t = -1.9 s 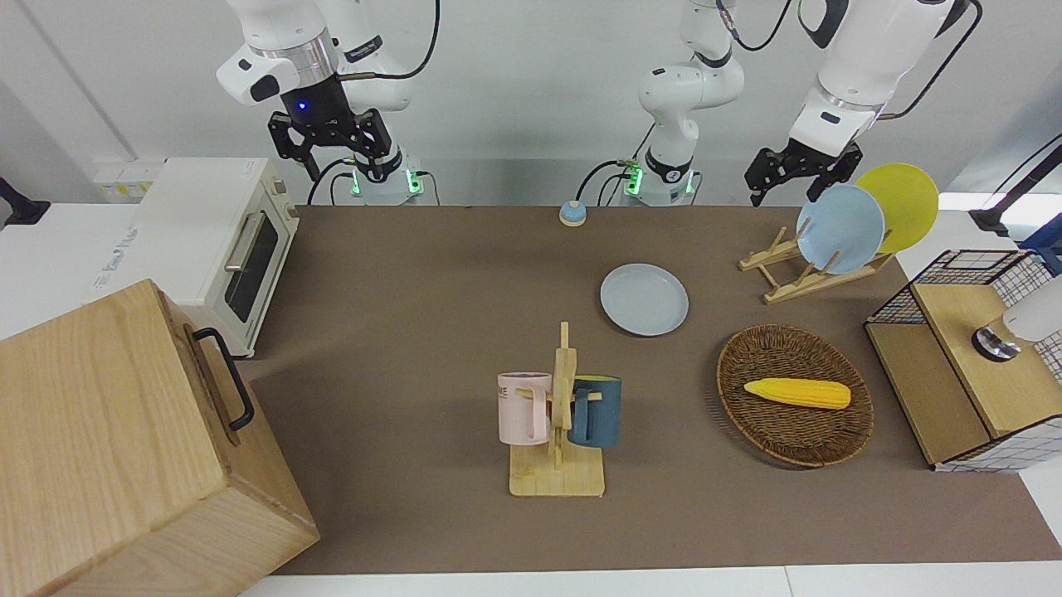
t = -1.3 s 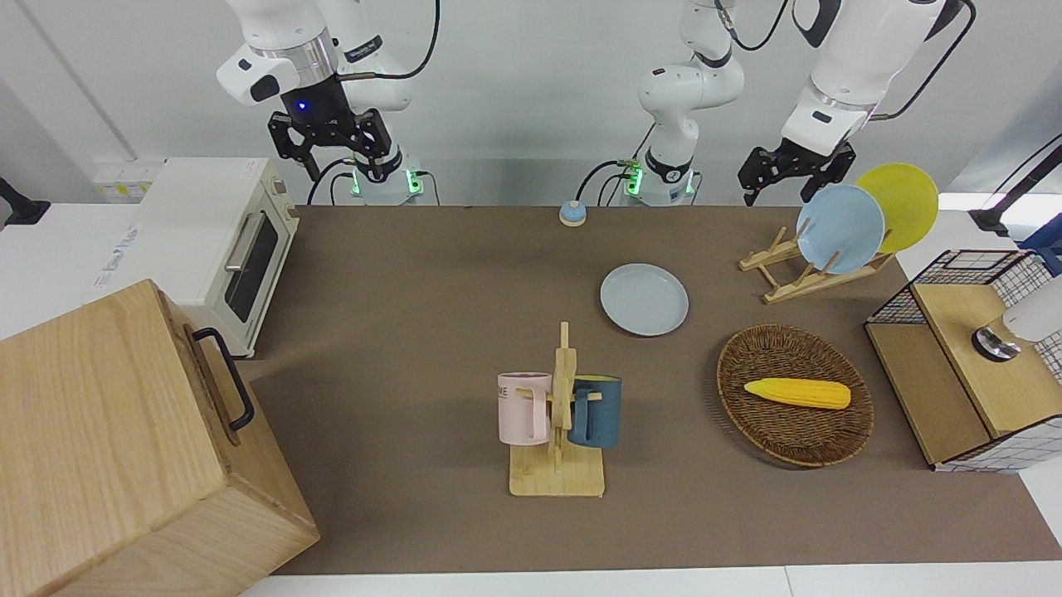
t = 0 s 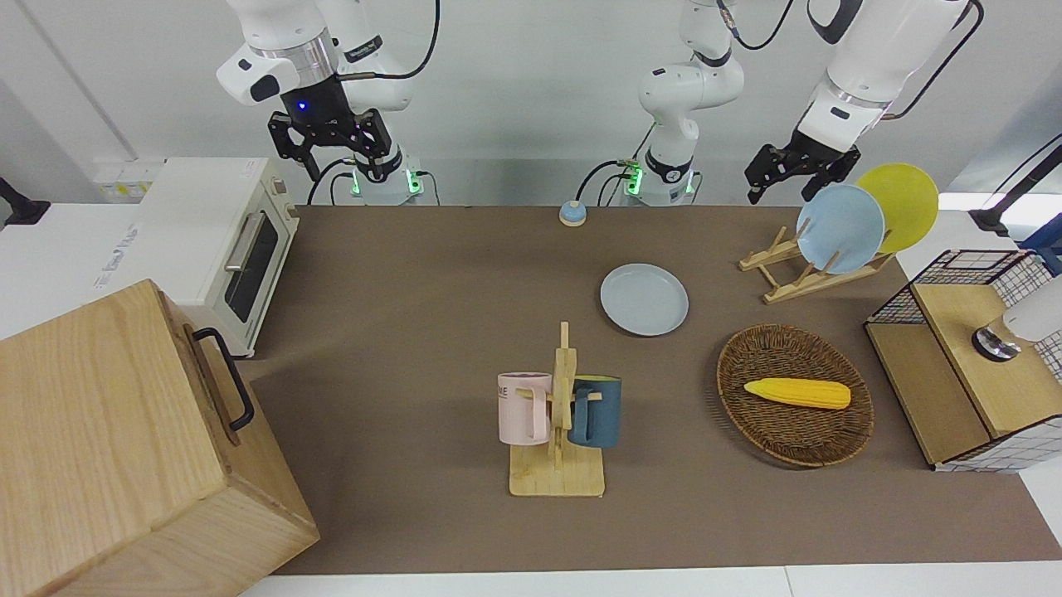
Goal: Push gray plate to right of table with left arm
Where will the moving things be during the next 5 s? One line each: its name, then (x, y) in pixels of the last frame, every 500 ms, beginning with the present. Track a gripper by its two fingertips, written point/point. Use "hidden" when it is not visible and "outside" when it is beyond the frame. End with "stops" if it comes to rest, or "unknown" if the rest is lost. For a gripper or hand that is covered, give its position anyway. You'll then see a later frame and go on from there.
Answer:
gray plate: (644, 298) (644, 298) (644, 298) (644, 298) (644, 298) (644, 298) (643, 298) (643, 298) (639, 295) (631, 295) (613, 295)
right gripper: (753, 202)/(806, 199) (738, 221)/(789, 217) (723, 239)/(771, 236) (707, 256)/(753, 253) (692, 269)/(735, 267) (676, 281)/(717, 281) (670, 289)/(701, 289) (674, 292)/(687, 292) (674, 294)/(679, 294) (667, 294)/(671, 294) (649, 294)/(652, 292)

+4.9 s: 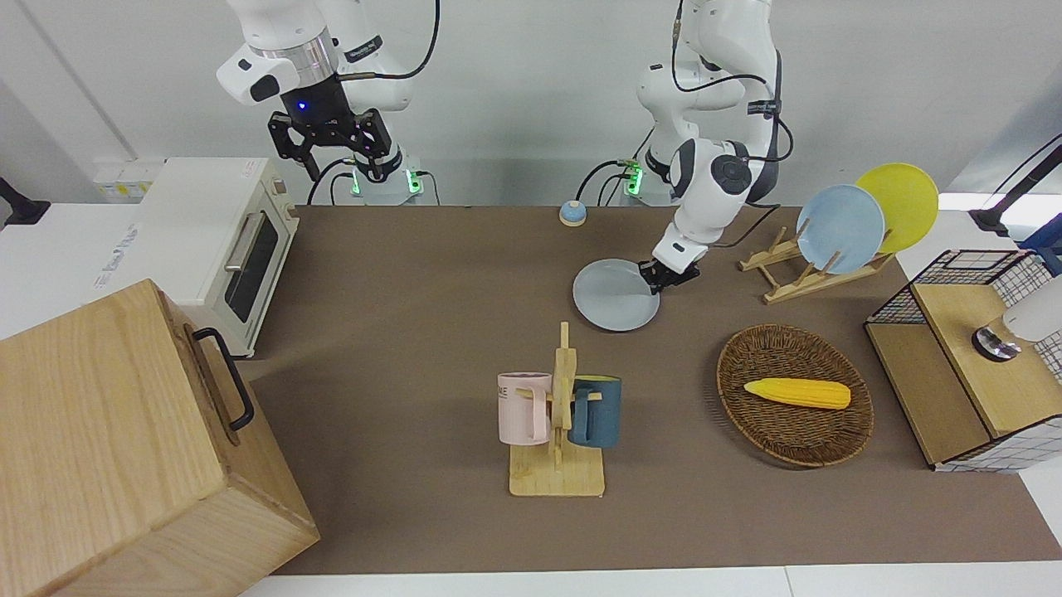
gray plate: (616, 295) (592, 295) (566, 297) (530, 300) (502, 300) (473, 294) (458, 297) stops
right gripper: (652, 294)/(655, 292) (629, 294)/(632, 294) (601, 295)/(606, 294) (566, 297)/(571, 295) (538, 297)/(543, 297) (510, 292)/(515, 292) (494, 294)/(499, 294) (485, 295)/(510, 295) (490, 291)/(528, 291) (524, 286)/(569, 286) (613, 277)/(658, 277)

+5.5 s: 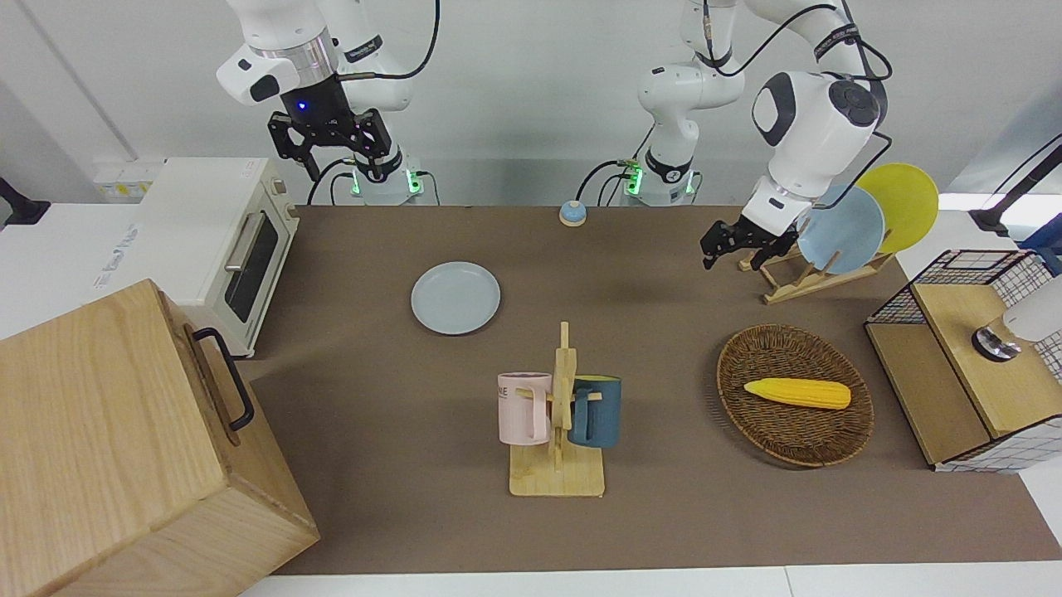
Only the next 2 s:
right gripper: (707, 269)/(753, 269) (722, 227)/(772, 228) (733, 187)/(788, 190) (734, 179)/(789, 180) (737, 177)/(792, 179)

